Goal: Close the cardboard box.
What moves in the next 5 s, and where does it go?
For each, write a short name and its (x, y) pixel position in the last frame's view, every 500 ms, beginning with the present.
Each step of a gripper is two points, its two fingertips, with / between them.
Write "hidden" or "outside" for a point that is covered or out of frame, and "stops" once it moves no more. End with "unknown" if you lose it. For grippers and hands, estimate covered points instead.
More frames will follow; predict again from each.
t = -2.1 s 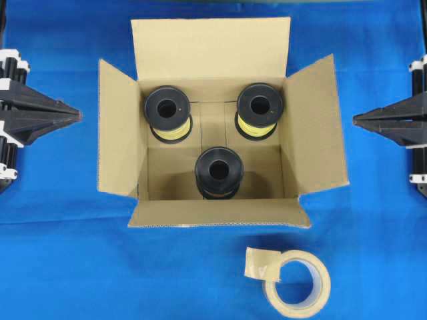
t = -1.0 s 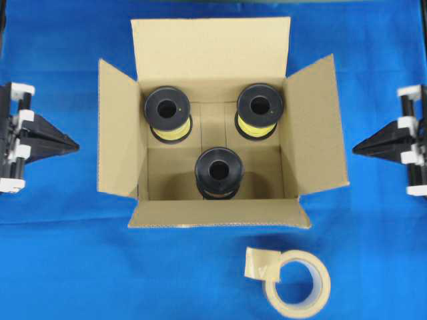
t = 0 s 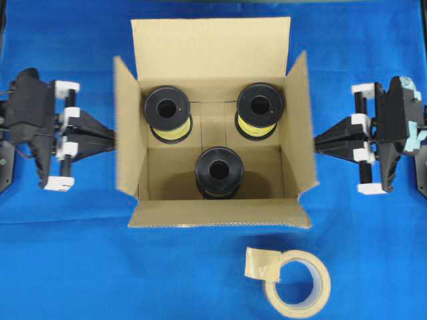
cardboard box: (216, 127) (216, 125) (216, 124) (216, 124) (216, 124) (216, 124) (216, 124) (216, 124) (216, 123) (214, 115) (214, 114)
robot's left gripper: (122, 142)/(122, 145) (166, 130)/(166, 133) (182, 138)/(183, 141) (220, 111)/(220, 114) (234, 78)/(235, 81) (236, 73)/(237, 76) (236, 73)/(237, 76) (236, 74)/(237, 76) (236, 74)/(236, 77) (236, 77)/(237, 80) (236, 78)/(237, 80)
robot's right gripper: (309, 150)/(309, 144) (268, 147)/(268, 142) (253, 149)/(253, 144) (252, 149)/(252, 144) (251, 152)/(251, 147) (250, 154)/(250, 149) (280, 180)/(279, 174) (304, 253)/(301, 247) (295, 253)/(293, 246) (285, 179)/(284, 173) (277, 172)/(277, 167)

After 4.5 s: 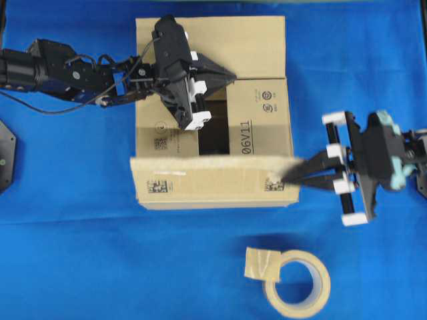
cardboard box: (214, 115) (214, 114) (214, 113) (214, 113) (214, 113) (214, 113) (215, 131) (216, 143) stops
robot's left gripper: (236, 76)/(237, 79) (236, 78)/(237, 81) (236, 72)/(237, 75) (227, 4)/(228, 8) outside (210, 8)/(211, 11) (210, 53)/(211, 56) (195, 109)/(195, 112) (183, 126)/(184, 129) (184, 129)/(184, 132) (185, 133)/(186, 136)
robot's right gripper: (286, 183)/(285, 178) (277, 172)/(277, 167) (276, 172)/(276, 167) (276, 172)/(276, 167) (275, 172)/(275, 166) (275, 172)/(275, 166) (274, 172)/(274, 166) (275, 171)/(275, 166) (273, 160)/(273, 155) (273, 135)/(274, 131) (275, 135)/(276, 131)

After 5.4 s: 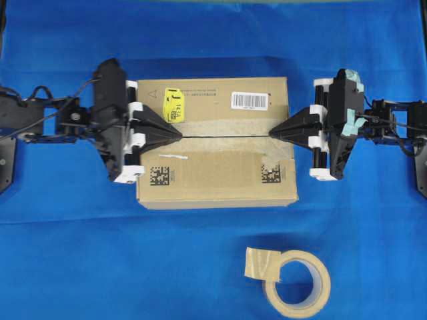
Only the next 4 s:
robot's left gripper: (180, 135)/(180, 138) (157, 134)/(157, 137) (159, 137)/(159, 140) stops

